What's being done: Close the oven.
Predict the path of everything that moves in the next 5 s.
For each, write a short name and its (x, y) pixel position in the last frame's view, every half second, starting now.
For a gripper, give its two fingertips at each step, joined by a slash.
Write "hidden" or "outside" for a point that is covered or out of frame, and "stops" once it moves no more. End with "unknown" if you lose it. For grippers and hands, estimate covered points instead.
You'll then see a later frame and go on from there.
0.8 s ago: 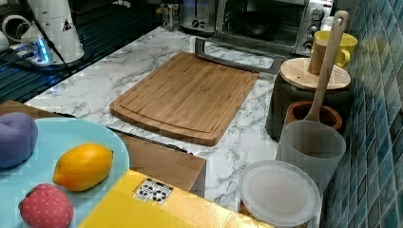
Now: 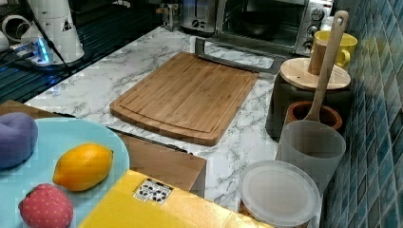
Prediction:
robot gripper: outside outside outside (237, 47)/(242, 48) (232, 48)/(237, 49) (227, 55)/(232, 56) (222, 62)/(227, 64) (223, 63)/(228, 64) (225, 61)/(230, 62) (227, 58)/(232, 59) (229, 55)/(234, 56)

